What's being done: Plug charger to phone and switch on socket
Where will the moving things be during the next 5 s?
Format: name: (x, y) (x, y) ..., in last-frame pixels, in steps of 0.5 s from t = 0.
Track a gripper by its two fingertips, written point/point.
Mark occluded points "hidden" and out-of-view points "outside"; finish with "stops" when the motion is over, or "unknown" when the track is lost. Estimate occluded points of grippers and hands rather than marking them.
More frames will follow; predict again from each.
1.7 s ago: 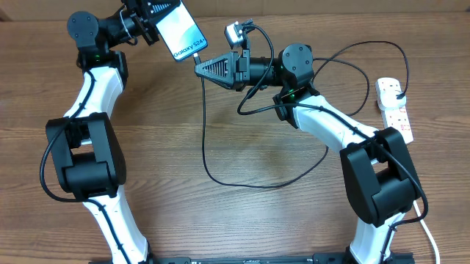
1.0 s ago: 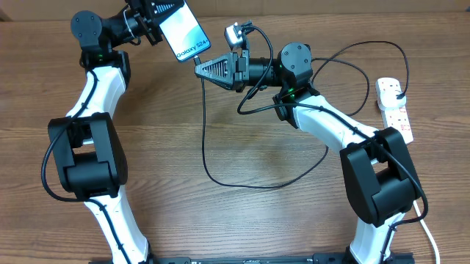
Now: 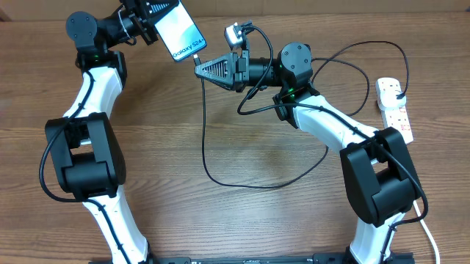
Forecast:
Galaxy smartphone with blue screen: (177, 29) (179, 29) (181, 30) (182, 31) (183, 33) (186, 34) (177, 36) (154, 43) (151, 46) (173, 51) (200, 58)
black charger cable: (304, 112) (304, 112) (304, 113) (304, 113) (305, 114) (304, 114) (301, 115) (292, 117) (291, 118) (296, 119) (303, 121)
robot's left gripper: (179, 3)/(179, 3) (180, 4)/(180, 4) (184, 5)/(184, 4) (185, 7)/(184, 6) (186, 9)/(186, 9) (192, 10)/(192, 10) (200, 18)/(200, 18) (161, 21)/(161, 20) (158, 23)/(158, 23) (175, 25)/(175, 24) (218, 37)/(218, 36)
robot's right gripper: (198, 70)/(198, 70) (198, 71)/(198, 71) (198, 72)/(198, 72) (198, 73)/(198, 73) (198, 74)/(198, 74) (198, 76)/(198, 76) (199, 65)/(199, 70) (199, 58)/(200, 74) (206, 81)/(217, 103) (247, 95)/(266, 115) (278, 88)/(303, 107)

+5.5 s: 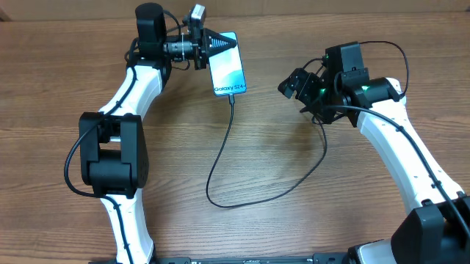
Galaxy smartphone with blue screen: (227, 64) (228, 84) (231, 96) (236, 103) (243, 114) (244, 119) (243, 121) (243, 124) stops
black charger cable: (309, 122) (311, 128) (313, 132) (313, 134) (315, 137) (315, 138) stops
robot's left gripper: (234, 43)/(234, 43) (229, 69)/(229, 69) (236, 79)/(236, 78) (242, 87)/(242, 87) (248, 101)/(248, 100) (246, 104)/(246, 104) (247, 107)/(247, 107) (246, 108)/(247, 108) (248, 111)/(249, 111) stops

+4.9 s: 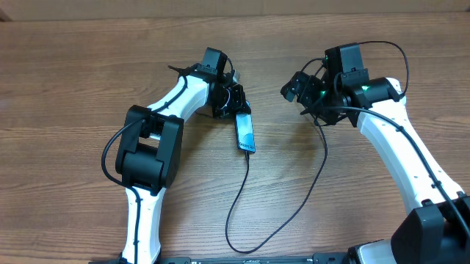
robot's left gripper: (246, 112)/(249, 111) (245, 113)/(250, 110) (245, 113)/(251, 111) (241, 115)/(257, 108) (233, 119)/(253, 109) (230, 121)/(252, 110) (216, 126)/(245, 115) (184, 103)/(222, 99) (178, 105)/(217, 101) stops
robot's right gripper: (285, 92)/(313, 109) (285, 92)/(313, 109) (285, 92)/(313, 109) (285, 92)/(313, 109) (285, 93)/(313, 110) (285, 94)/(314, 111) (286, 97)/(315, 114) (286, 97)/(316, 114) (288, 98)/(317, 115) (364, 52)/(391, 77) (421, 67)/(440, 93)

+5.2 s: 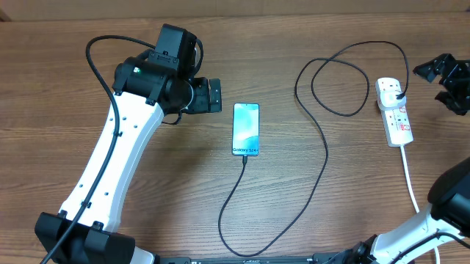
robot's right gripper: (417, 71)/(438, 94) (401, 83)/(423, 104) (385, 90)/(407, 108) (383, 89)/(405, 107) (384, 88)/(406, 105) (382, 89)/(404, 107) (377, 89)/(400, 106) (379, 87)/(402, 105) (381, 86)/(403, 103) (381, 90)/(404, 106) (381, 92)/(404, 108)

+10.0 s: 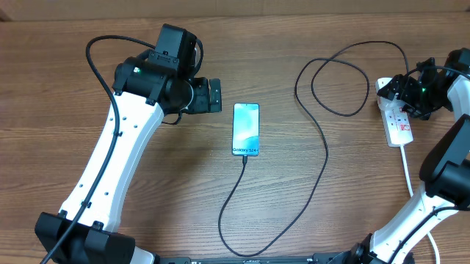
robot's left gripper: (177, 105)/(216, 101) (177, 105)/(216, 101) (177, 105)/(216, 101) (177, 105)/(216, 101) (177, 105)/(216, 101) (177, 105)/(216, 101) (177, 105)/(216, 101) (177, 107)/(216, 103) (167, 111)/(207, 107) (141, 137)/(181, 131) (118, 138)/(155, 134)
robot's right gripper: (379, 94)/(402, 108) (379, 94)/(401, 109) (377, 95)/(399, 109) (378, 96)/(398, 114) (408, 77)/(433, 99) (406, 73)/(439, 97) stops

